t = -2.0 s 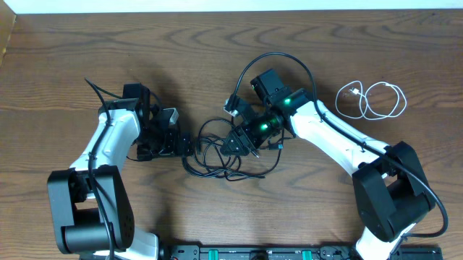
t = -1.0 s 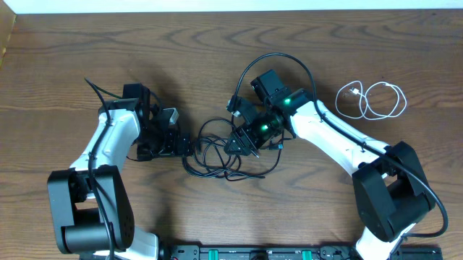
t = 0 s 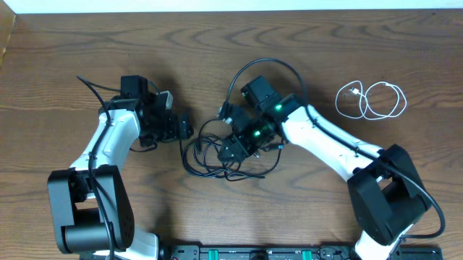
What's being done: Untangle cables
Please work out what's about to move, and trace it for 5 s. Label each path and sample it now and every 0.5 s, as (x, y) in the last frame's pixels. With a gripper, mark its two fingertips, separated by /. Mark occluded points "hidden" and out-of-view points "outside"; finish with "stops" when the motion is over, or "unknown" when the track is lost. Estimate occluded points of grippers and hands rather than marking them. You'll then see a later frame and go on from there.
short black cable: (206, 150) (205, 151) (216, 150) (228, 148) (235, 147) (237, 146) (240, 148) (243, 150) stops
long black cable: (229, 154) (229, 155) (232, 155) (237, 154) (241, 153) (243, 152) stops
robot's left gripper: (164, 138)/(192, 132) (170, 159)/(188, 152) (187, 166)/(192, 164) (205, 156)/(206, 155) (210, 149)/(211, 149) (212, 147)/(212, 147) (210, 146)/(211, 145) (207, 149)/(211, 146) (206, 149)/(211, 145) (207, 143)/(210, 141) (214, 146)/(215, 145)
robot's right gripper: (219, 159)/(230, 149) (211, 168)/(221, 160) (209, 170)/(220, 161) (209, 163)/(219, 157) (210, 163)/(215, 160) (214, 160)/(218, 158) (212, 161)/(212, 161) (219, 150)/(219, 150) stops

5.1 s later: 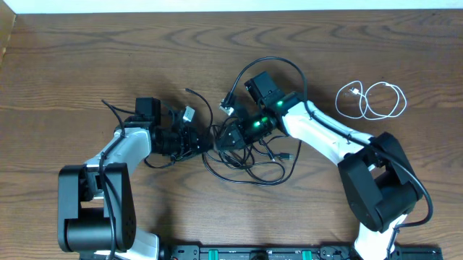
short black cable: (244, 149) (240, 146) (233, 140) (221, 148) (209, 149) stops
long black cable: (245, 151) (239, 142) (216, 120) (150, 146) (146, 146) (151, 151) (156, 152) (170, 149) (178, 150) (183, 150) (184, 153)
robot's left gripper: (211, 147)/(212, 146) (198, 159)/(199, 159) (151, 131)/(151, 130) (81, 139)/(81, 138) (103, 135)/(103, 134) (110, 155)/(110, 153) (117, 158)/(117, 157) (150, 136)/(150, 135) (170, 127)/(170, 127) (179, 129)/(179, 128) (182, 129)/(182, 129)
robot's right gripper: (218, 146)/(218, 146) (235, 117)/(235, 117) (314, 67)/(314, 67) (417, 55)/(417, 55) (370, 74)/(377, 77) (277, 111)/(294, 107) (213, 145)/(232, 131) (187, 142)/(202, 133) (179, 145)/(194, 136) (180, 136)/(197, 128) (177, 149)/(192, 141)

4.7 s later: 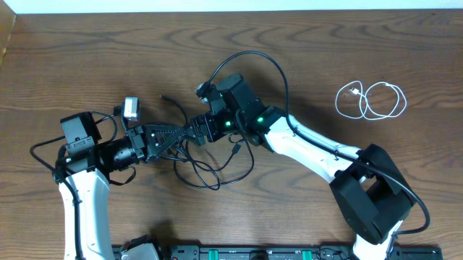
long black cable: (185, 150) (182, 155) (187, 147) (210, 122) (227, 121) (218, 139) (214, 104) (217, 108) (232, 116) (247, 124) (257, 132)
robot's left gripper: (182, 129)/(182, 129) (182, 129)/(182, 129) (182, 129)/(182, 129) (181, 130)/(181, 130) (146, 137)/(146, 136) (114, 149)/(114, 148) (84, 125)/(83, 124) (35, 122)/(34, 121) (52, 123)/(51, 123) (158, 72)/(158, 72) (224, 74)/(223, 74)
robot's right gripper: (180, 133)/(199, 125) (173, 158)/(187, 149) (175, 160)/(176, 159) (226, 97)/(226, 97) (306, 81)/(306, 81) (339, 85)/(339, 85) (404, 68)/(404, 68) outside outside (436, 70)/(436, 70) (384, 90)/(388, 92)

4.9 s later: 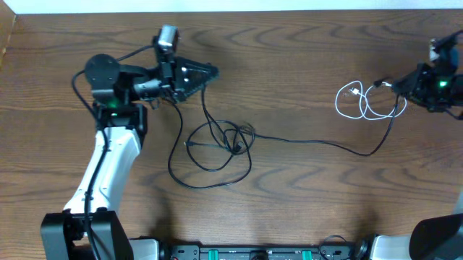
long black cable: (256, 131) (260, 135) (264, 138) (267, 134) (269, 132) (283, 130) (304, 127) (317, 129) (322, 130) stops
robot's left gripper: (216, 72)/(216, 71) (225, 76)/(225, 76) (230, 74)/(230, 74) (233, 75)/(233, 75) (241, 81)/(241, 80) (241, 79)/(241, 79) (240, 85)/(241, 84) (230, 111)/(231, 110) (239, 118)/(239, 117) stops
robot's right gripper: (393, 86)/(394, 86) (334, 110)/(358, 115) (275, 117)/(293, 115) (238, 128)/(253, 132) (229, 137)/(232, 138) (242, 122)/(242, 122) (281, 104)/(281, 104) (314, 98)/(314, 98) (312, 101)/(317, 105) (305, 105)/(328, 117) (322, 123)/(335, 134)

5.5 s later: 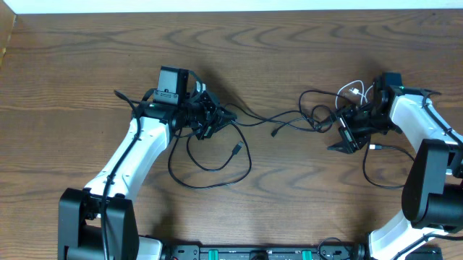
long black cable: (322, 129) (322, 128) (322, 129) (322, 131) (321, 133) (318, 132) (315, 132) (317, 130) (328, 128) (332, 129) (335, 133)
robot's left gripper: (235, 117)/(235, 116) (235, 117)/(235, 116) (235, 117)/(235, 116) (229, 122)/(238, 110) (236, 119)/(249, 102) (265, 133)/(281, 117) (283, 137)/(295, 127) (292, 140)/(293, 139) (296, 139)/(297, 139) (263, 134)/(264, 133) (259, 117)/(264, 114)
robot's right gripper: (318, 125)/(327, 145) (318, 116)/(323, 135) (311, 114)/(314, 126) (316, 120)/(316, 120) (313, 98)/(313, 98) (302, 100)/(302, 100) (301, 101)/(301, 101) (328, 69)/(328, 69) (353, 77)/(353, 77) (433, 120)/(433, 120) (453, 136)/(453, 136)

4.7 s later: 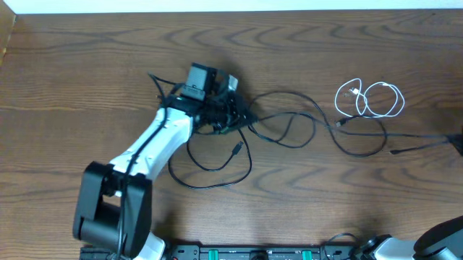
short black cable: (207, 149) (207, 149) (207, 149) (207, 149) (207, 149) (208, 149) (209, 149) (210, 148) (222, 141) (227, 138) (227, 138)
long black cable: (333, 131) (336, 134) (333, 133) (334, 132) (338, 133) (346, 136) (357, 140) (368, 145) stops
robot's left gripper: (256, 119)/(257, 118) (266, 121)/(284, 114) (236, 125)/(257, 112) (194, 151)/(216, 136) (190, 151)/(214, 138) (187, 155)/(211, 143) (160, 154)/(188, 143) (174, 161)/(200, 151) (205, 144)/(206, 144) (207, 134)/(210, 130) (156, 147)/(169, 129)
robot's right gripper: (455, 137)/(455, 137) (439, 125)/(442, 136) (352, 108)/(374, 125) (281, 131)/(310, 130) (268, 153)/(288, 146) (308, 145)/(309, 144) (266, 130)/(297, 126) (235, 139)/(265, 130) (236, 136)/(265, 129) (223, 147)/(248, 134) (191, 160)/(215, 142)

